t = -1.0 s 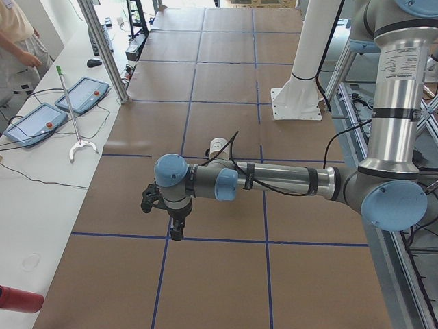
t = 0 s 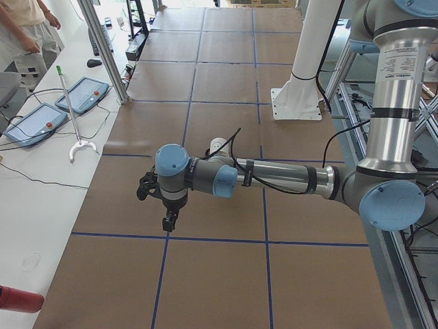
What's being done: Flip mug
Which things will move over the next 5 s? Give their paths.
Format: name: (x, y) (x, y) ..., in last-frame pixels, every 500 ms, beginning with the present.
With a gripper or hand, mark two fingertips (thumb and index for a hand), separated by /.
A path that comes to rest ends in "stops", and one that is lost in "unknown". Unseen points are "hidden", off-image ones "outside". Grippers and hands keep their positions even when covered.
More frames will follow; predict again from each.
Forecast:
white mug with black handle: (218, 149) (218, 149) (218, 149) (218, 149) (218, 149) (218, 147) (216, 142) (210, 131) (203, 119) (200, 107) (204, 102)
human hand on the left: (38, 47)/(38, 52) (34, 52)/(34, 57) (29, 57)/(29, 63) outside outside outside (28, 56)/(29, 61) (29, 53)/(29, 59) (27, 53)/(28, 58) outside outside
human hand on the right: (54, 26)/(59, 29) (49, 31)/(53, 34) (43, 37)/(47, 40) (35, 44)/(39, 47) (26, 52)/(29, 54) (37, 43)/(41, 46) (47, 36)/(51, 39) (50, 34)/(53, 37) (45, 37)/(49, 40) (34, 43)/(37, 45) outside
robot's left gripper: (171, 227)/(181, 205) (174, 212)/(184, 192) (187, 197)/(192, 178) (204, 173)/(205, 154) (210, 159)/(211, 140) (214, 155)/(214, 138) (221, 144)/(222, 137) (215, 126)/(215, 125) (204, 113)/(204, 112) (197, 100)/(197, 100) (206, 93)/(206, 92)

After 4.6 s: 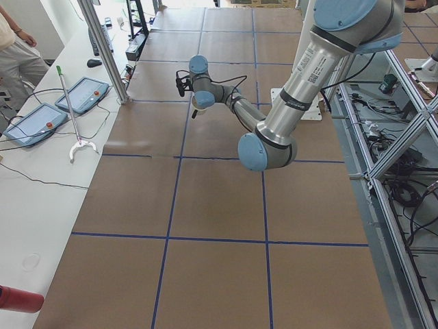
white mug with black handle: (199, 104) (205, 102) (211, 100) stops
human hand on the left: outside outside (16, 70)/(18, 74) (20, 68)/(21, 72) (28, 64)/(29, 69) (44, 60)/(45, 65) (55, 57)/(56, 62) outside outside outside (56, 54)/(58, 60)
human hand on the right: (31, 44)/(34, 47) outside outside outside (54, 35)/(57, 37) (59, 32)/(63, 34) (63, 30)/(69, 32) (65, 30)/(73, 33) (66, 31)/(76, 33) stops
robot's left gripper: (198, 99)/(198, 98) (209, 93)/(208, 92) (217, 97)/(215, 92) (212, 93)/(209, 81) (196, 113)/(197, 99) (176, 171)/(184, 155) (176, 226)/(185, 205) (180, 234)/(187, 212) (185, 230)/(191, 206) stops

